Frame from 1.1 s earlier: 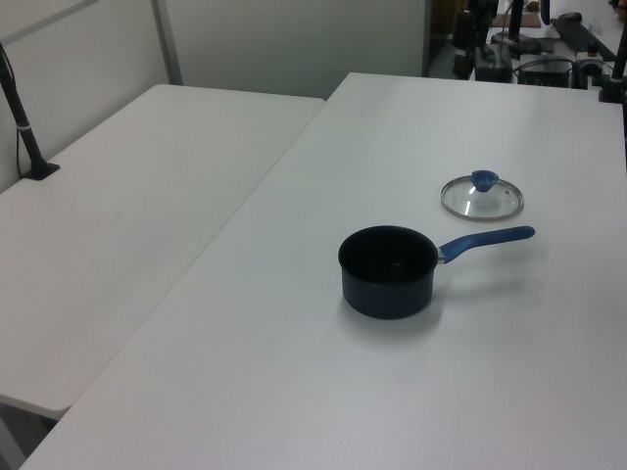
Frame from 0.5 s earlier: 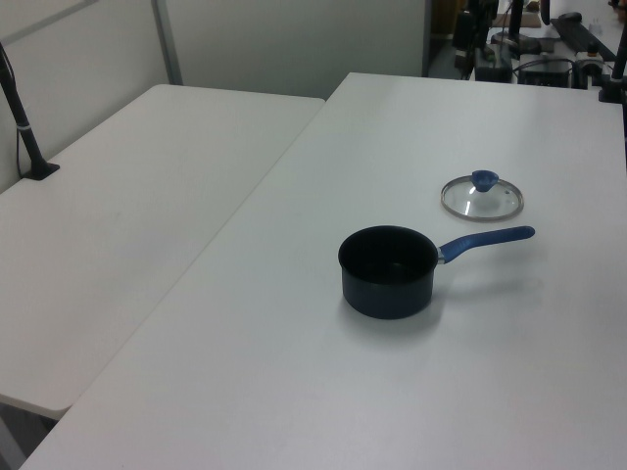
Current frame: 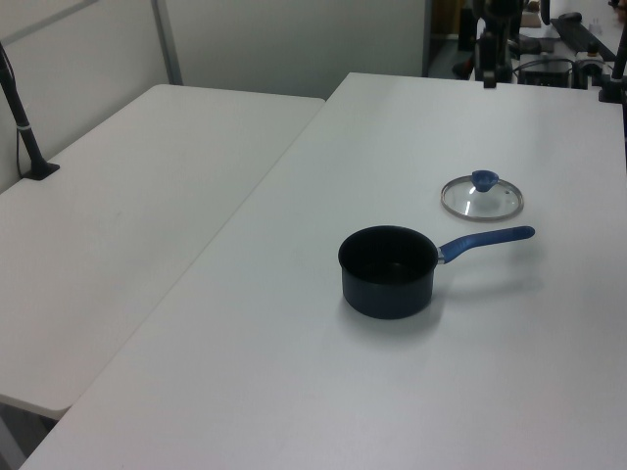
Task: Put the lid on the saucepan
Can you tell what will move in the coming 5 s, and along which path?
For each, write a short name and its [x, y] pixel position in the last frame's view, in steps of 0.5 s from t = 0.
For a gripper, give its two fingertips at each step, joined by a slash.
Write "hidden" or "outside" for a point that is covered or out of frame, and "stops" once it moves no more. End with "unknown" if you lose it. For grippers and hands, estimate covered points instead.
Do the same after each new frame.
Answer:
glass lid with blue knob: [482, 197] [482, 197] [482, 197] [485, 196] [485, 193] [468, 180] [414, 170] [388, 230] [386, 252] stops
gripper: [500, 70]/[492, 91] [495, 127]/[481, 151] [495, 155]/[477, 178] [499, 168]/[481, 191] [495, 179]/[477, 197] [477, 170]/[465, 182] [421, 153]/[407, 164] [398, 221]/[382, 234] [396, 241]/[380, 255] [396, 237]/[376, 255] [400, 188]/[369, 209]

